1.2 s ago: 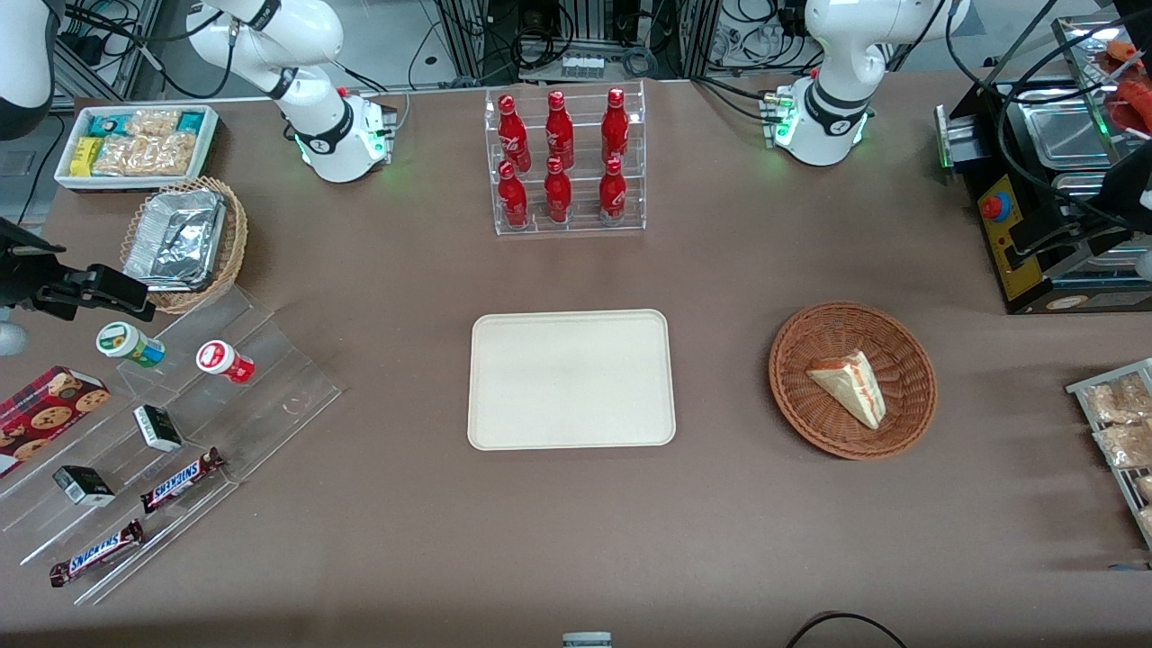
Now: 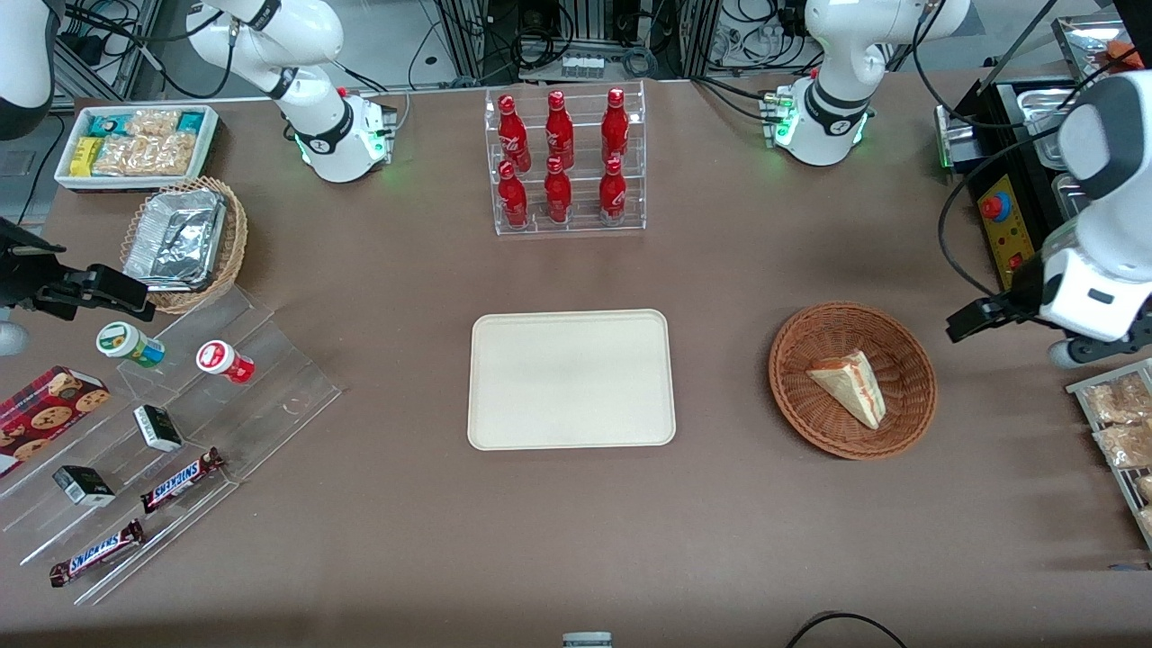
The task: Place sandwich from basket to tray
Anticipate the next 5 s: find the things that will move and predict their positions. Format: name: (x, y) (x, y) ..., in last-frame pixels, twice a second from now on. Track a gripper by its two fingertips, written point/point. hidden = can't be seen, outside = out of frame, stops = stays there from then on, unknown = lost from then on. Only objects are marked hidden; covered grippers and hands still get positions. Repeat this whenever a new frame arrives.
triangular sandwich: (851, 385) (851, 385) (851, 385) (851, 385) (851, 385) (851, 388) (848, 383) (819, 369) (738, 358) (653, 365) (607, 368)
gripper: (953, 336)/(1012, 318) (911, 355)/(953, 326) (872, 367)/(906, 335) (852, 378)/(884, 347) (839, 388)/(869, 359) (844, 385)/(855, 373) (848, 380)/(853, 375) (826, 348)/(833, 344) (729, 324)/(738, 322) (641, 332)/(650, 331) (599, 333)/(608, 333)

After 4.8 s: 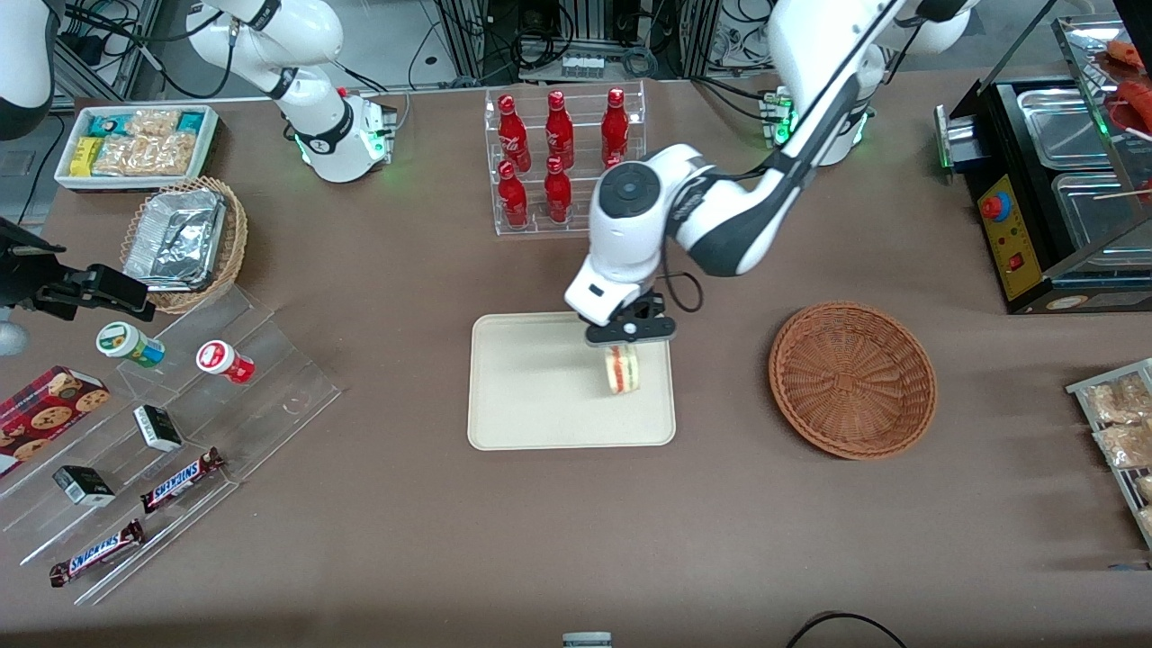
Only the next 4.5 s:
triangular sandwich: (621, 367) (582, 371) (565, 376) stops
gripper: (614, 333)/(623, 332) (576, 340)/(584, 339) (560, 357)/(568, 357) (553, 360)/(577, 360) (559, 361)/(614, 351) (636, 342)/(696, 319) (713, 325)/(776, 295) (831, 318)/(900, 290) (968, 272)/(1047, 258) (1042, 211)/(1123, 203)

